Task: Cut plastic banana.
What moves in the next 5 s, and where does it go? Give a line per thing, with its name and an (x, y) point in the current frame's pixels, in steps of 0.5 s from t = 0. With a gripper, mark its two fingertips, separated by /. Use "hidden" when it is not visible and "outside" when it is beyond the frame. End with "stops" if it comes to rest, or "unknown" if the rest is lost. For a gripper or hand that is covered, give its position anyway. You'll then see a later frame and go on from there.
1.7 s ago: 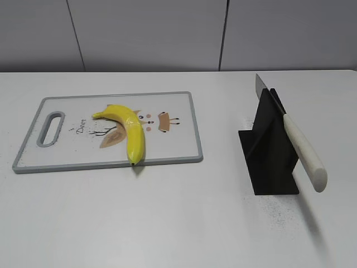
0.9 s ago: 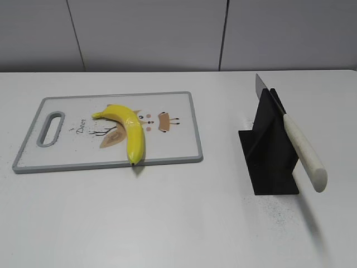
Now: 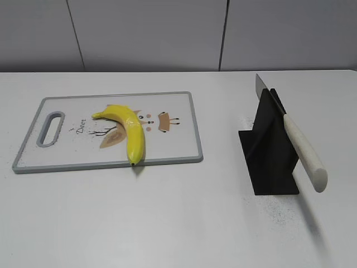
white-handled knife: (292, 133) (292, 133) (292, 133) (292, 133) (292, 133) (294, 127) (303, 98) (301, 56) (246, 43) (191, 35) (154, 42)
robot's left gripper: outside outside outside outside outside outside outside outside outside outside outside/(5, 35)
robot's right gripper: outside outside outside (296, 148)/(336, 144) (284, 177)/(320, 173) (295, 178)/(309, 177) (302, 145)/(317, 145) (315, 98)/(330, 97) (300, 72)/(307, 64) (260, 62)/(261, 53) (218, 62)/(215, 53)

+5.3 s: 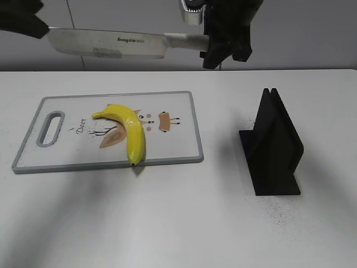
white-handled knife: (143, 44) (143, 55) (145, 71) (151, 108) (150, 107) (143, 71) (142, 60) (145, 63) (165, 45) (198, 44) (239, 60)
robot's left gripper: (46, 9)/(50, 39) (86, 50)/(86, 67) (92, 73)/(92, 73) (107, 132)/(107, 132) (103, 121)/(103, 122) (91, 82)/(91, 82) (88, 67)/(90, 80) (85, 31)/(100, 57) (18, 17)/(48, 33) outside outside
robot's right gripper: (205, 67)/(203, 59) (202, 75)/(200, 67) (200, 77)/(198, 70) (200, 127)/(200, 121) (199, 123)/(198, 116) (197, 81)/(196, 74) (195, 76)/(195, 69) (194, 75)/(194, 68) (194, 72)/(197, 66) (210, 33)/(219, 31) (247, 47)/(258, 45)

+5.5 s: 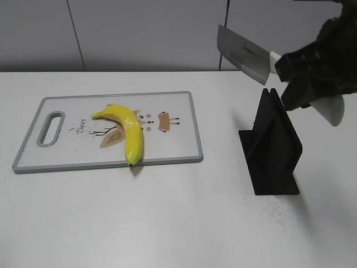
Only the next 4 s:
white-handled knife: (279, 74) (299, 92) (301, 98) (303, 104) (295, 120) (293, 123) (292, 127) (291, 130) (291, 130)
robot's right gripper: (285, 101)/(298, 100) (315, 122)/(329, 122) (313, 123)/(327, 124) (304, 129)/(318, 129) (294, 144)/(307, 144) (275, 147)/(320, 150) (323, 93)/outside outside outside

